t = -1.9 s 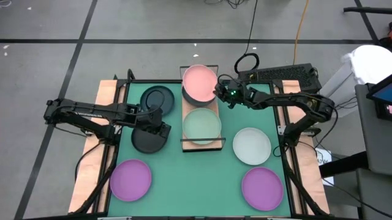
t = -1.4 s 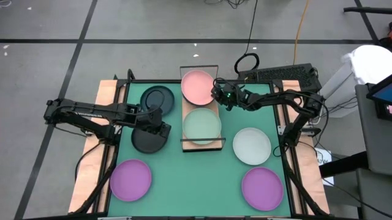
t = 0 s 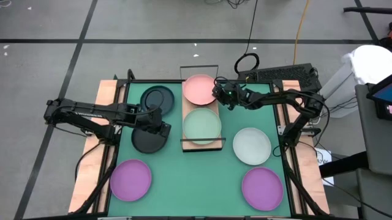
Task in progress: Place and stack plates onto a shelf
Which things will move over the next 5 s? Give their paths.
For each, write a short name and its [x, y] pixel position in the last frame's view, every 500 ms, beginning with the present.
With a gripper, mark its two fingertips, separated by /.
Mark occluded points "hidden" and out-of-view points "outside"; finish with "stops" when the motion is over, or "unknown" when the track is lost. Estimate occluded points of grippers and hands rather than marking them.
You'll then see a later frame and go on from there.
robot's left gripper: [164, 127]/[167, 128] [164, 127]/[167, 128] [164, 128]/[167, 129] [159, 140]/[162, 141] [154, 149]/[160, 152] [136, 148]/[144, 153] [137, 131]/[144, 133] [137, 119]/[146, 123] [139, 120]/[147, 124] [137, 124]/[144, 128] [138, 126]/[140, 127]
robot's right gripper: [212, 94]/[214, 96] [216, 93]/[217, 95] [216, 97]/[218, 98] [231, 102]/[233, 103] stops

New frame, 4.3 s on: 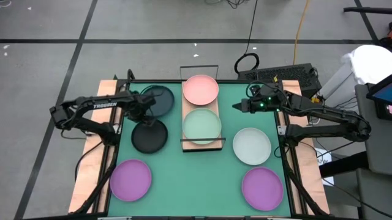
black plate: [149, 136] [150, 135] [155, 131] [154, 131] [157, 123] [165, 109] [177, 97] [188, 103] [197, 110] [201, 116] [203, 120]
robot's left gripper: [139, 122]/[147, 126] [137, 125]/[141, 127] [141, 125]/[141, 125] [138, 126]/[138, 127] [141, 119]/[141, 119] [148, 108]/[148, 108] [162, 98]/[162, 98] [175, 103]/[175, 103] [181, 112]/[181, 112] [185, 117]/[186, 117] [186, 121]/[186, 121]
robot's right gripper: [233, 106]/[235, 106] [233, 104]/[234, 104] [233, 104]/[234, 104] [233, 104]/[234, 104] [233, 104]/[234, 104] [233, 104]/[234, 104] [233, 104]/[234, 104] [233, 104]/[234, 104] [236, 101]/[238, 101] stops

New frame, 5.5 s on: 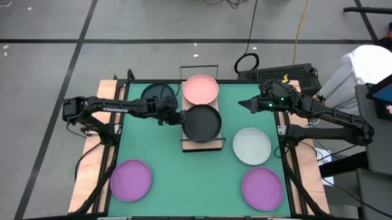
robot's left gripper: [184, 123]/[185, 122] [184, 122]/[185, 122] [182, 123]/[184, 123] [182, 123]/[185, 123] [182, 121]/[185, 121] [182, 121]/[182, 121] [182, 121]/[182, 121] [182, 121]/[182, 121] [180, 121]/[180, 121] [169, 130]/[169, 130] [169, 147]/[169, 147]
robot's right gripper: [239, 102]/[240, 101] [239, 102]/[241, 101] [240, 101]/[241, 100] [240, 101]/[241, 100] [240, 101]/[241, 100] [240, 101]/[241, 100] [240, 101]/[241, 100] [240, 101]/[241, 100] [239, 101]/[241, 101] [242, 109]/[244, 108] [253, 120]/[256, 119]

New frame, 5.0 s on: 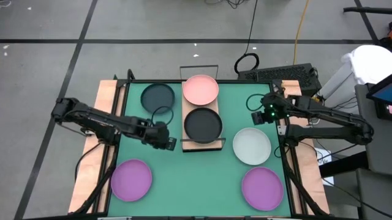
white plate: [252, 146] [252, 146] [252, 146] [252, 146] [243, 145] [242, 144] [243, 143] [247, 140] [247, 130] [223, 105] [210, 84]
robot's right gripper: [253, 120]/[256, 119] [256, 130]/[260, 128] [256, 133]/[264, 131] [259, 137]/[264, 136] [257, 141]/[257, 141] [253, 140]/[253, 140] [258, 139]/[258, 139] [266, 137]/[266, 137] [268, 129]/[268, 129] [240, 107]/[240, 107] [224, 86]/[224, 86]

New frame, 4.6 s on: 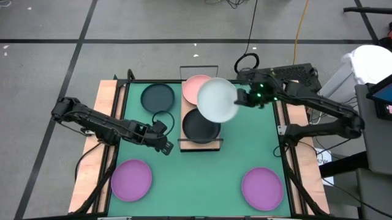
white plate: [218, 100] [208, 80] [200, 77] [198, 82] [199, 85] [200, 90] stops
robot's left gripper: [167, 140]/[167, 140] [166, 140]/[166, 140] [166, 140]/[166, 140] [166, 140]/[166, 140] [166, 140]/[166, 140] [166, 140]/[166, 140] [165, 143]/[165, 143] [165, 146]/[165, 146] stops
robot's right gripper: [235, 103]/[235, 103] [223, 84]/[223, 84] [214, 81]/[214, 81] [213, 85]/[213, 85] [214, 89]/[214, 89] [215, 90]/[216, 90] stops

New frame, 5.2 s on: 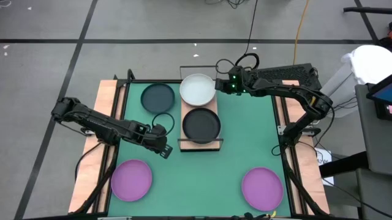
purple plate: [131, 180] [131, 180] [131, 180] [131, 180] [131, 180] [131, 180] [131, 180] [144, 191] [160, 177] [176, 163] [187, 142]
robot's left gripper: [165, 147]/[165, 147] [165, 146]/[165, 146] [156, 153]/[157, 154] [149, 154]/[150, 157] [144, 159]/[144, 166] [146, 159]/[143, 165] [144, 161]/[142, 165] [146, 170]/[146, 171] [153, 167]/[153, 168] [169, 146]/[169, 147] [179, 125]/[179, 125]
robot's right gripper: [217, 87]/[217, 87] [216, 87]/[216, 87] [217, 90]/[217, 90] [224, 99]/[224, 99] [223, 104]/[223, 104] [223, 105]/[223, 105] [223, 105]/[223, 105] [223, 105]/[223, 105] [223, 105]/[223, 105] [231, 101]/[231, 101] [240, 99]/[240, 99]

